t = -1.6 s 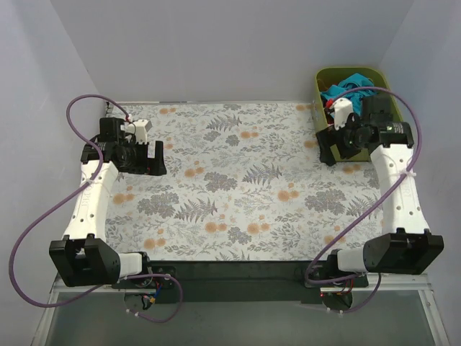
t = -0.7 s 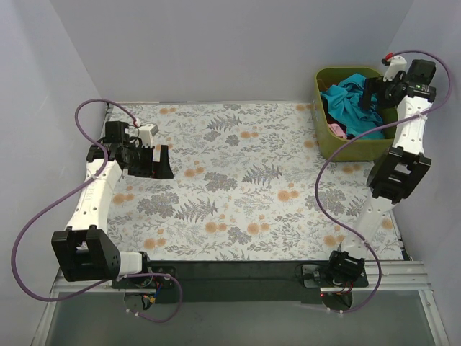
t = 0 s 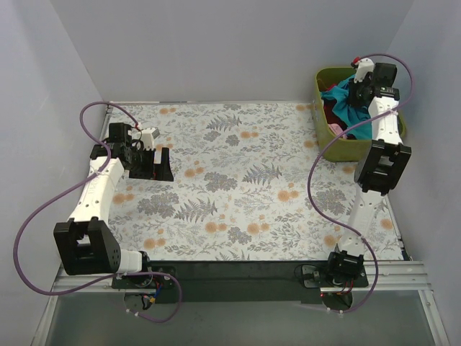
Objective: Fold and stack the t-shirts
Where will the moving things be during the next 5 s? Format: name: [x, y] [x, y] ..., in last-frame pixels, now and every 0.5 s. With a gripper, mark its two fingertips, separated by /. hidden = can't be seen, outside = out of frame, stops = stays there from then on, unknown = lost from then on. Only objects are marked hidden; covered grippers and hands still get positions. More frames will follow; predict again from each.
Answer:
teal t-shirt: [352, 106] [358, 92] [362, 79] [321, 87] [247, 129] [229, 164] [225, 172] [225, 172] [226, 172] [234, 160] [248, 103]
robot's left gripper: [151, 177]/[174, 179] [151, 177]/[174, 178] [152, 175]/[174, 176] [152, 165]/[174, 164] [143, 153]/[164, 149] [153, 174]/[171, 175] [175, 161]/[189, 161] [188, 150]/[202, 150] [196, 154]/[197, 154] [180, 140]/[182, 140] [153, 68]/[155, 67]
robot's right gripper: [348, 101]/[350, 101] [354, 94]/[354, 94] [385, 44]/[385, 44] [349, 20]/[349, 20] [243, 106]/[243, 106] [248, 159]/[258, 143] [272, 160]/[279, 156] [267, 155]/[275, 152] [266, 157]/[266, 157] [293, 128]/[293, 128] [323, 45]/[323, 45]

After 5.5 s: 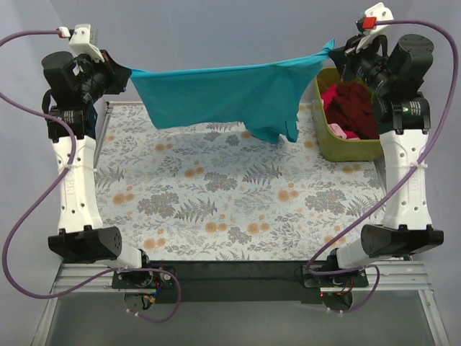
teal t-shirt: [235, 94] [233, 117] [237, 99] [237, 76] [237, 116] [236, 156] [236, 181] [236, 181] [233, 189] [233, 193] [233, 193]
robot's left gripper: [127, 69]/[128, 69] [135, 77]/[136, 77] [147, 59]/[148, 59] [144, 67]/[145, 67] [160, 170]/[161, 170] [160, 207]/[161, 207] [150, 211]/[159, 220] [155, 201]/[165, 203] [155, 189]/[163, 190] [169, 173]/[177, 174] [197, 153]/[205, 155]
robot's right gripper: [332, 50]/[332, 50] [336, 46]/[336, 46] [326, 24]/[326, 24] [332, 39]/[332, 39] [314, 159]/[314, 159] [314, 194]/[314, 194] [311, 211]/[320, 191] [298, 191]/[301, 187] [298, 209]/[299, 206] [293, 153]/[295, 151] [286, 145]/[295, 140]

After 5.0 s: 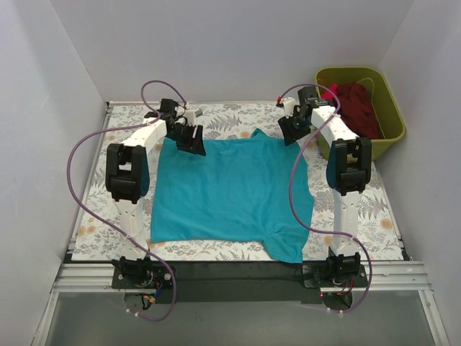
teal t-shirt: [233, 193] [233, 193] [232, 195] [231, 198] [231, 198] [231, 198] [233, 195] [239, 189] [241, 188] [242, 186] [243, 184]
robot's left gripper: [197, 153]/[205, 155] [199, 164]/[207, 165] [195, 167]/[204, 169] [193, 168]/[202, 169] [186, 166]/[196, 166] [178, 162]/[188, 162] [160, 150]/[171, 148] [162, 142]/[171, 140] [169, 135]/[177, 133] [179, 132]/[184, 132] [181, 129]/[187, 128]
robot's right gripper: [286, 145]/[295, 140] [290, 144]/[290, 144] [276, 170]/[276, 170] [282, 151]/[284, 149] [282, 162]/[286, 160] [282, 159]/[284, 158] [290, 137]/[290, 137] [296, 119]/[296, 119] [296, 120]/[296, 120] [296, 112]/[296, 112] [295, 114]/[295, 114]

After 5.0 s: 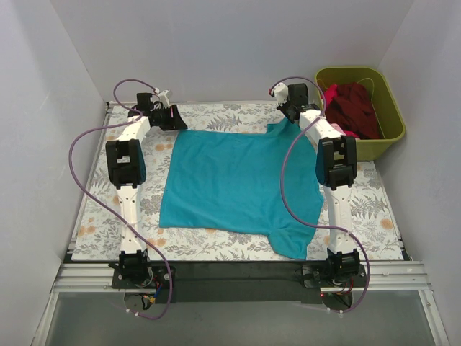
robot's left gripper: [181, 129]/[188, 128] [182, 128]/[189, 128] [182, 126]/[188, 126] [183, 129]/[186, 130] [185, 132]/[185, 132] [181, 132]/[182, 132] [179, 135]/[180, 135] [179, 129]/[180, 130] [178, 133]/[179, 134] [177, 140]/[177, 141] [176, 150]/[177, 151]
robot's right gripper: [295, 114]/[295, 114] [295, 114]/[295, 114] [294, 114]/[294, 114] [294, 112]/[294, 112] [293, 110]/[293, 110] [291, 106]/[291, 106] [293, 99]/[293, 99] [293, 101]/[293, 101] [296, 108]/[296, 108] [299, 119]/[299, 119] [296, 152]/[296, 152]

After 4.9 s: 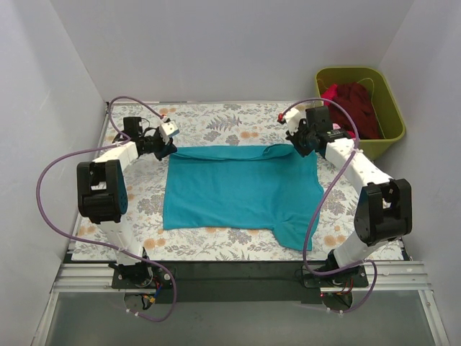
teal t-shirt: [244, 192] [244, 192] [243, 193] [243, 193] [243, 194] [243, 194] [242, 193] [232, 182] [225, 174] stops
robot's left gripper: [176, 149]/[177, 150] [176, 158]/[177, 159] [174, 162]/[175, 163] [174, 162]/[174, 163] [173, 166]/[174, 169] [170, 143]/[174, 147] [173, 158]/[177, 159] [163, 143]/[167, 144] [157, 141]/[167, 143] [154, 173]/[164, 178] [157, 204]/[167, 209]
robot's right gripper: [297, 147]/[297, 147] [296, 166]/[296, 166] [297, 172]/[297, 172] [297, 173]/[297, 173] [298, 176]/[299, 175] [292, 153]/[293, 151] [298, 162]/[299, 161] [289, 147]/[291, 146] [279, 133]/[293, 120] [294, 193]/[299, 183] [296, 232]/[301, 222]

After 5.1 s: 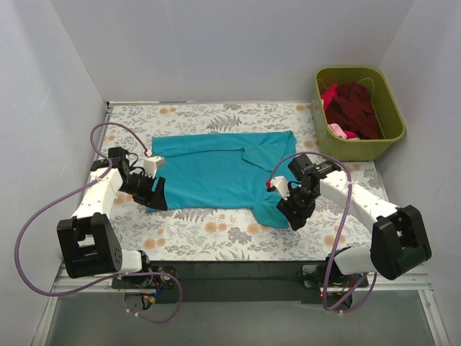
robot's left gripper: [157, 204]/[167, 208] [157, 202]/[167, 204] [156, 199]/[166, 201] [153, 200]/[163, 202] [151, 212]/[159, 215] [149, 209]/[154, 213] [150, 211]/[153, 213] [150, 215]/[151, 216] [148, 214]/[153, 218] [148, 215]/[149, 216] [146, 211]/[147, 211]
robot's right gripper: [294, 229]/[299, 220] [292, 217]/[296, 210] [288, 215]/[291, 209] [286, 213]/[286, 213] [287, 211]/[287, 211] [287, 211]/[287, 211] [287, 209]/[287, 209] [288, 207]/[288, 207] [288, 207]/[288, 207] [288, 208]/[288, 208] [290, 205]/[290, 205]

